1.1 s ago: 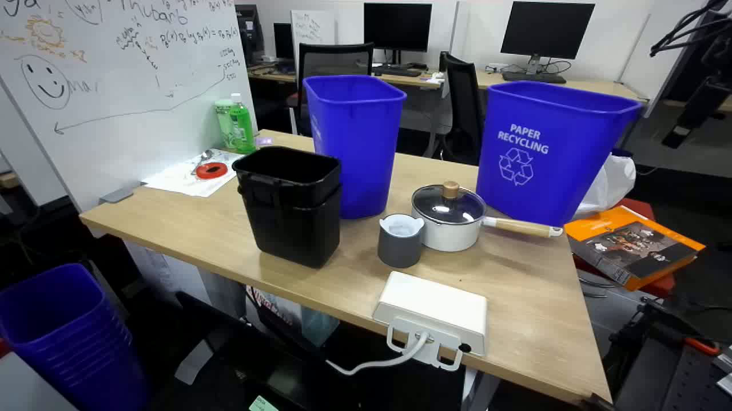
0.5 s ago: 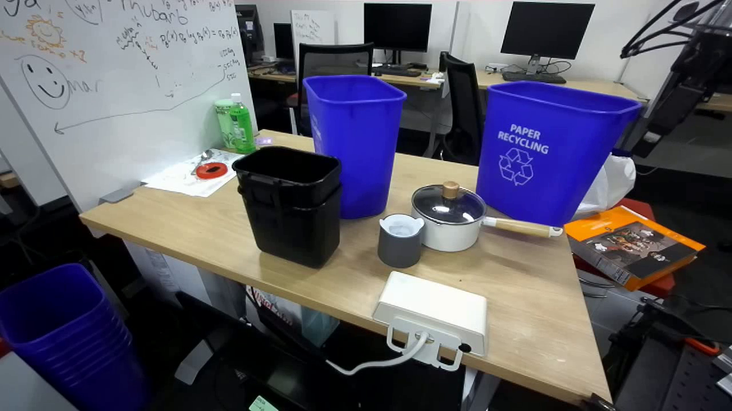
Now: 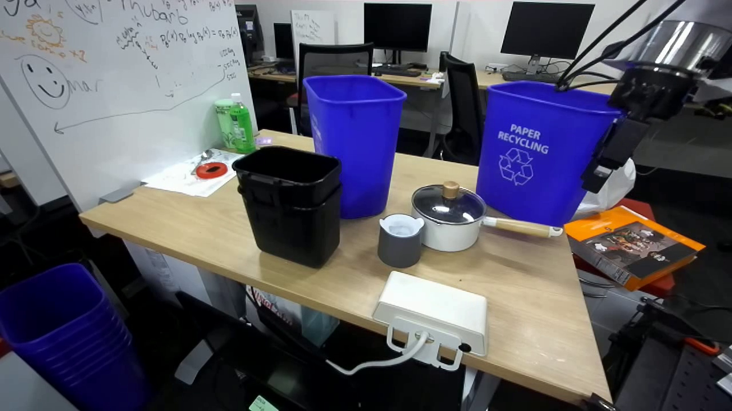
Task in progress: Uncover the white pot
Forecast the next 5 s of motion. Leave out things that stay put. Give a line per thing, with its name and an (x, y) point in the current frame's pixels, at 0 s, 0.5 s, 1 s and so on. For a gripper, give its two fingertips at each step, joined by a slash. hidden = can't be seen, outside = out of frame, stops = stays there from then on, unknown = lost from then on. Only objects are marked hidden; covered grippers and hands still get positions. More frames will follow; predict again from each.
glass pot lid with wooden knob: (448, 204) (448, 204) (448, 204) (448, 204) (448, 204) (448, 204) (448, 204) (448, 204) (448, 204) (448, 202) (443, 188)
gripper: (587, 180)/(590, 189) (557, 187)/(564, 205) (557, 187)/(564, 205) (543, 193)/(550, 213) (505, 192)/(508, 213) (470, 179)/(473, 200) (455, 179)/(460, 205) (450, 177)/(456, 204) (445, 183)/(448, 201) (442, 185)/(444, 197) (439, 182)/(441, 193)

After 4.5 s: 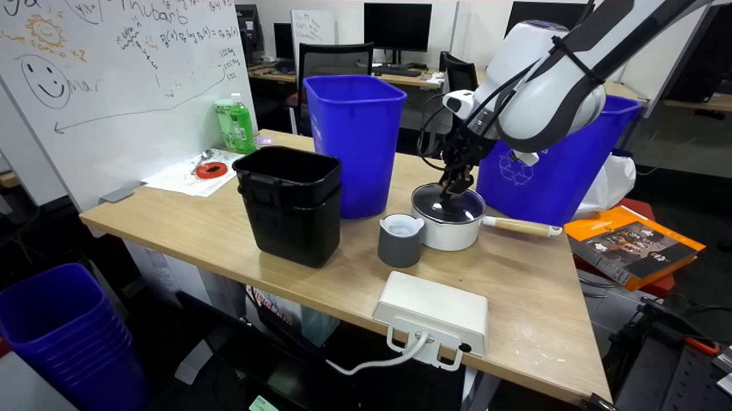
glass pot lid with wooden knob: (448, 203) (444, 189) (439, 175) (453, 168) (516, 187) (542, 210) (550, 225) (559, 247) (556, 271) (548, 289) (542, 301)
gripper: (442, 185)/(444, 197) (440, 182)/(442, 194) (437, 164)/(437, 174) (446, 143)/(445, 152) (513, 165)/(512, 175) (534, 181)/(533, 191) (536, 187)/(535, 198) (555, 226)/(554, 238) (545, 241)/(543, 253) (537, 270)/(535, 282) (534, 291)/(531, 304)

